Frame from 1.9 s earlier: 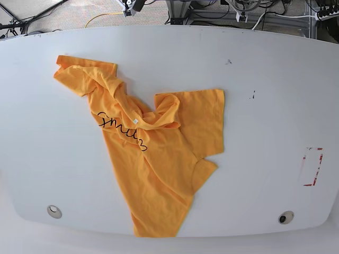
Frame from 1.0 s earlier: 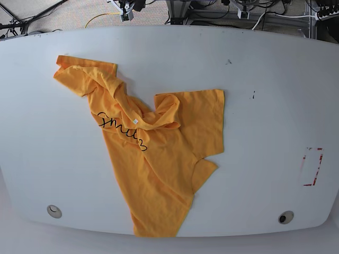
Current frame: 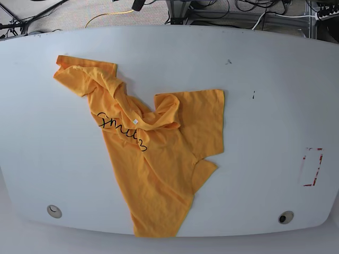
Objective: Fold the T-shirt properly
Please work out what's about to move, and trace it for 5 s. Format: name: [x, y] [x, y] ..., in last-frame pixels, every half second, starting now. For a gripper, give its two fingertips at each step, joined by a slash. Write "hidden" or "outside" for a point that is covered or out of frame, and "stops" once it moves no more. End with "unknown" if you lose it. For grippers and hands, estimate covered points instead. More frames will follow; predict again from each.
robot's left gripper: outside [287, 5]/[267, 1] [291, 21]/[268, 17] [292, 39]/[267, 34] [297, 50]/[266, 45] [297, 54]/[266, 50] [295, 53]/[265, 50] [296, 59]/[266, 55] [297, 61]/[266, 58] stops
robot's right gripper: outside outside outside [113, 32]/[107, 32] [123, 60]/[108, 65] [115, 87]/[100, 96] [126, 71]/[106, 88] [128, 75]/[112, 87] [123, 80]/[110, 88] [135, 93]/[121, 103] [175, 92]/[153, 117]

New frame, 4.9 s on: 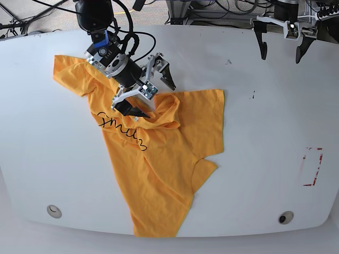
orange T-shirt: [155, 143] [155, 143] [155, 143] [155, 143] [155, 143] [155, 143] [152, 149] [150, 161] [151, 170] [154, 174] [156, 177]
robot's left gripper: [297, 62]/[267, 58] [296, 59]/[266, 55] [296, 58]/[266, 55] [296, 58]/[266, 55] [296, 58]/[266, 55] [296, 62]/[267, 60] [301, 79]/[273, 78] [305, 99]/[275, 99] [300, 128]/[270, 128] [269, 155]/[243, 158] [245, 160]/[222, 164]
robot's right gripper: [169, 92]/[146, 116] [183, 96]/[167, 123] [181, 108]/[168, 135] [173, 107]/[166, 126] [176, 108]/[169, 127] [172, 119]/[172, 120] [161, 164]/[161, 165] [150, 237]/[149, 238] outside outside outside

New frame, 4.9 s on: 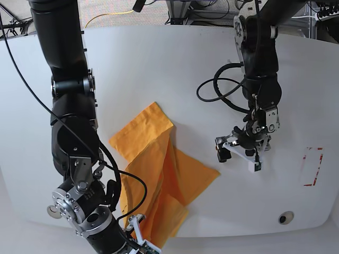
orange T-shirt: [156, 177] [157, 177] [157, 176] [157, 176] [157, 176] [167, 165] [182, 155] stops
robot's left gripper: [248, 158]/[225, 163] [229, 163]/[207, 168] [214, 167]/[192, 173] [205, 163]/[201, 165] [206, 160]/[206, 160] [218, 143]/[218, 143] [244, 123]/[244, 123] [260, 112]/[239, 117] [263, 122]/[244, 130] [256, 129]/[238, 138] [247, 128]/[229, 136]
robot's right gripper: outside outside outside outside outside outside outside outside [132, 250]/[131, 251] stops

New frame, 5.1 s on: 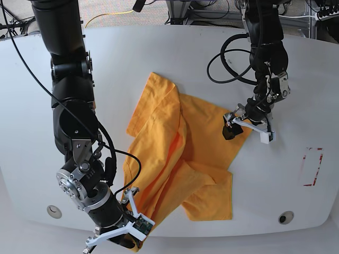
orange T-shirt: [180, 153] [180, 153] [170, 162] [156, 178] [192, 168] [200, 148] [209, 128] [213, 112] [214, 108] [215, 111] [216, 113]
robot's left gripper: [247, 129]/[229, 136] [236, 133]/[236, 133] [250, 146]/[249, 146] [287, 169]/[287, 169] [310, 162]/[309, 162] [317, 110]/[317, 110] [306, 78]/[306, 78] [312, 59]/[311, 59] [316, 56]/[316, 56] [316, 57]/[316, 57] [315, 59]/[315, 59]
robot's right gripper: [132, 250]/[131, 251] [132, 250]/[131, 251] outside outside [62, 248]/[61, 248] [57, 185]/[56, 186] [73, 146]/[72, 146] [69, 122]/[68, 122] [73, 120]/[72, 120] [76, 131]/[75, 131] [74, 146]/[73, 146]

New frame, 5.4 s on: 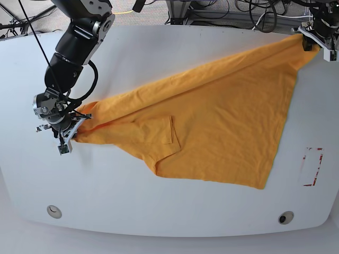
orange T-shirt: [217, 114] [215, 110] [217, 109] [216, 109] [215, 110] [214, 112] [212, 118] [210, 157] [203, 204] [186, 208] [181, 169]
robot's left gripper: [314, 52]/[307, 52] [318, 67]/[298, 63] [316, 130]/[296, 126] [294, 139]/[278, 139] [276, 150]/[261, 152] [262, 151]/[261, 152] [275, 154]/[274, 154] [304, 189]/[303, 189] outside [337, 234]/[336, 234] [308, 172]/[307, 172]
robot's right gripper: [72, 138]/[71, 138] [72, 137]/[71, 137] [76, 137]/[75, 138] [75, 138]/[74, 138] [74, 138]/[73, 138] [75, 138]/[74, 138] [69, 162]/[68, 162] [69, 206]/[68, 206] outside outside [42, 182]/[41, 183]

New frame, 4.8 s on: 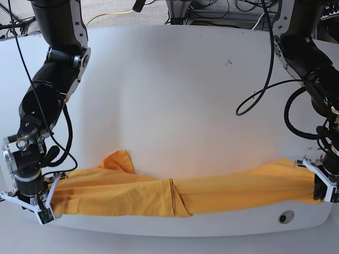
orange T-shirt: [180, 189] [181, 138] [186, 112] [187, 100] [187, 96] stops
robot's left gripper: [319, 200]/[318, 200] [306, 130]/[305, 129] [302, 87]/[302, 87] [311, 76]/[295, 70] [326, 77]/[307, 72] [316, 81]/[297, 76] [305, 66]/[287, 61] [305, 63]/[286, 58] [296, 64]/[290, 63] stops
robot's right gripper: [36, 218]/[35, 218] [47, 139]/[47, 139] [58, 89]/[57, 90] [74, 61]/[62, 63] [75, 51]/[57, 50] [73, 60]/[58, 59] [75, 53]/[61, 53] [84, 55]/[70, 55] [75, 52]/[69, 52] [80, 47]/[76, 50] [67, 57]/[57, 64]

